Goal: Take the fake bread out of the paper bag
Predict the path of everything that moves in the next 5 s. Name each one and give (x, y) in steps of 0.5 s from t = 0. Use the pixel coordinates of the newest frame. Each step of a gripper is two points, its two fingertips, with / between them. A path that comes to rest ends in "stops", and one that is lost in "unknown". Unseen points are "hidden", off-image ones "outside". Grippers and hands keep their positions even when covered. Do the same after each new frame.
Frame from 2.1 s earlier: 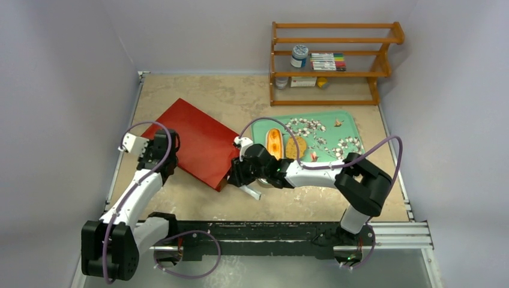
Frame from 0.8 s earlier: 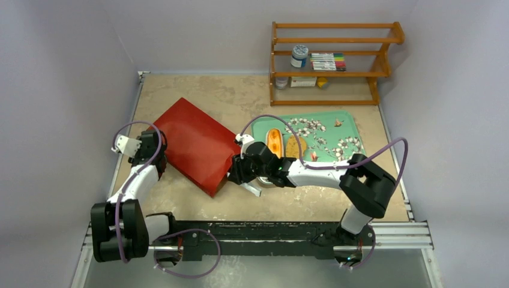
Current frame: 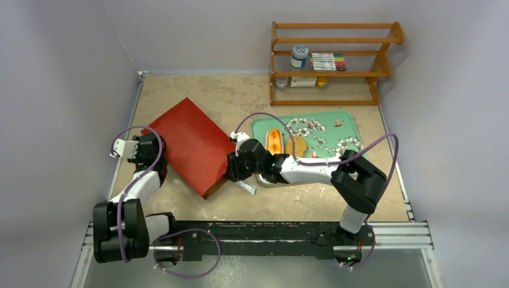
red paper bag: (192, 147) (192, 145) (192, 138) (193, 135) (194, 134) (192, 135) (188, 138) (190, 134) (193, 128) (195, 127) (195, 136)
metal tongs: (229, 173) (228, 172) (227, 170) (230, 174) (233, 180) (237, 182) (242, 183) (240, 183) (236, 183) stops
robot's left gripper: (147, 149)/(150, 140) (152, 143)/(153, 136) (155, 133)/(155, 133) (156, 117)/(156, 116) (163, 112)/(163, 111) (160, 112)/(160, 112) (146, 126)/(146, 126) (149, 133)/(149, 132) (165, 91)/(165, 90) (169, 95)/(169, 95) (162, 115)/(162, 114)
robot's right gripper: (226, 176)/(232, 173) (225, 174)/(231, 172) (224, 172)/(231, 169) (228, 178)/(233, 176) (229, 180)/(235, 178) (233, 181)/(239, 179) (236, 183)/(242, 181) (235, 183)/(241, 181) (230, 184)/(235, 182) stops

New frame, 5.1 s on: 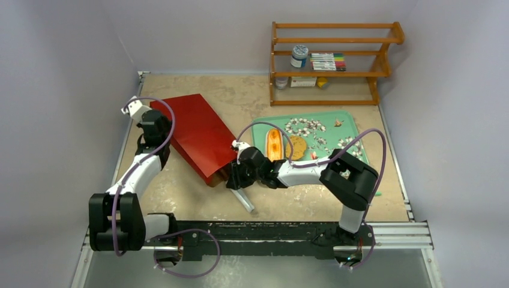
red paper bag: (196, 138) (196, 139) (197, 136) (192, 134) (187, 132) (195, 133) stops
metal tongs: (234, 184) (233, 186) (229, 179) (225, 170) (222, 162) (244, 175) (256, 194) (274, 192) (294, 181) (309, 167) (308, 166)
thick bread slice: hidden hidden hidden hidden hidden hidden (231, 158) (250, 152) (287, 138) (316, 128) (318, 132)
robot's left gripper: (161, 116)/(162, 116) (162, 120)/(163, 120) (163, 123)/(163, 123) (158, 126)/(158, 125) (156, 128)/(156, 127) stops
robot's right gripper: (228, 185)/(234, 183) (228, 186)/(234, 184) (225, 178)/(232, 177) (222, 171)/(229, 170) (220, 163)/(225, 162) (240, 174)/(245, 173) (254, 195)/(259, 194) (273, 197)/(279, 195) (293, 179)/(299, 180) (311, 169)/(316, 171) (303, 167)/(309, 170)

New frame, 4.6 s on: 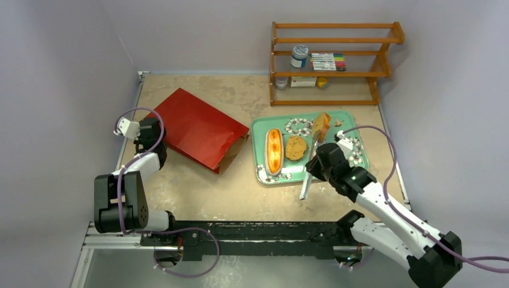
red paper bag: (196, 130) (196, 130) (196, 130) (197, 129) (197, 129) (198, 128) (198, 127) (198, 126) (197, 126) (196, 128) (194, 120)
metal tongs: (313, 162) (306, 168) (305, 168) (308, 172) (311, 172) (297, 172) (277, 175) (258, 171) (239, 163) (233, 168) (233, 172)
thick bread slice: (321, 126) (317, 134) (319, 136) stops
robot's left gripper: (155, 130)/(155, 130) (155, 130)/(156, 130) (155, 130)/(155, 130) (154, 126)/(155, 125) (154, 125)/(155, 125) (154, 125)/(154, 124) (154, 123)/(154, 123) (152, 121)/(152, 120) (153, 121)/(153, 120) (154, 123)/(154, 123) (161, 97)/(162, 97)
robot's right gripper: (308, 165)/(313, 167) (301, 167)/(309, 172) (301, 167)/(310, 172) (304, 171)/(312, 176) (307, 171)/(315, 176) (303, 162)/(310, 164) (276, 171)/(283, 171) (254, 173)/(260, 172) (236, 167)/(242, 166) (230, 170)/(236, 169) (229, 173)/(235, 171)

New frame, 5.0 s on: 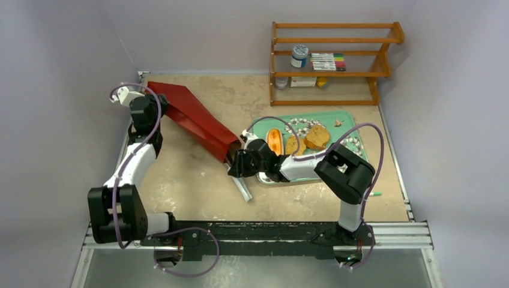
red paper bag: (194, 119) (194, 122) (196, 130) (197, 128) (195, 123) (197, 119) (200, 117) (202, 117) (202, 117) (203, 115) (205, 113)
robot's left gripper: (162, 96)/(162, 95) (162, 100)/(163, 100) (154, 120)/(154, 119) (154, 119)/(154, 119) (156, 111)/(157, 111) (164, 90)/(164, 90) (180, 86)/(180, 85) (180, 85)/(180, 85) (177, 82)/(178, 82) (179, 81)/(179, 81) (187, 72)/(188, 71)

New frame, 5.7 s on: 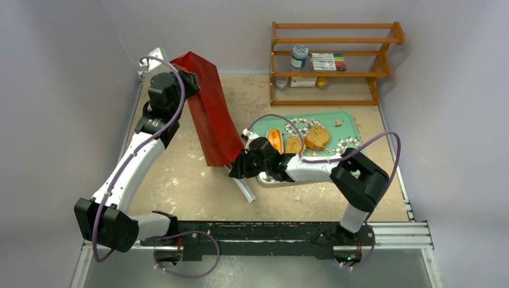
red paper bag: (208, 109) (210, 107) (211, 109) (205, 120) (201, 131) (202, 137) (204, 138) (205, 138) (205, 138) (208, 136) (209, 134)
metal tongs: (235, 174) (234, 174) (231, 172) (230, 170) (229, 165) (235, 160) (241, 160) (242, 164) (239, 162) (246, 166) (253, 173)
robot's left gripper: (195, 75)/(196, 74) (198, 75)/(199, 74) (198, 76)/(199, 76) (191, 91)/(191, 91) (172, 110)/(172, 110) (162, 124)/(162, 123) (167, 126)/(167, 126) (168, 127)/(168, 126) (169, 127)/(169, 126) (170, 124)/(170, 123) (169, 120)/(169, 120)
robot's right gripper: (231, 174)/(237, 173) (230, 174)/(237, 172) (229, 173)/(236, 171) (229, 170)/(236, 168) (227, 166)/(234, 164) (235, 160)/(243, 158) (243, 166)/(251, 164) (242, 167)/(250, 164) (239, 164)/(246, 162) (247, 166)/(253, 164) (252, 174)/(258, 171)

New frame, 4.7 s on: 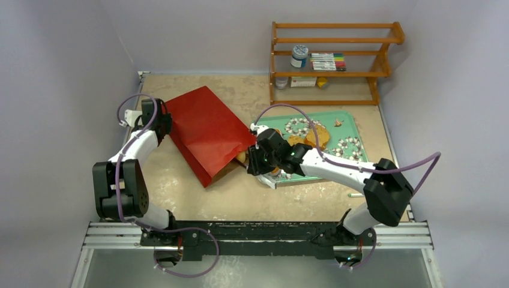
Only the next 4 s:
metal tongs: (248, 168) (257, 176) (268, 180) (282, 170) (305, 156) (323, 154) (327, 156) (329, 157) (331, 158)
round orange bun: (238, 156) (239, 158) (247, 160) (268, 145) (301, 128) (325, 130) hidden (336, 138) (336, 141)
robot's right gripper: (249, 170)/(256, 168) (253, 177)/(259, 174) (265, 181)/(271, 178) (277, 168)/(285, 167) (301, 151)/(309, 152) (319, 152)/(325, 155) (320, 152)/(331, 158) (323, 152)/(333, 159) (326, 155)/(336, 163)

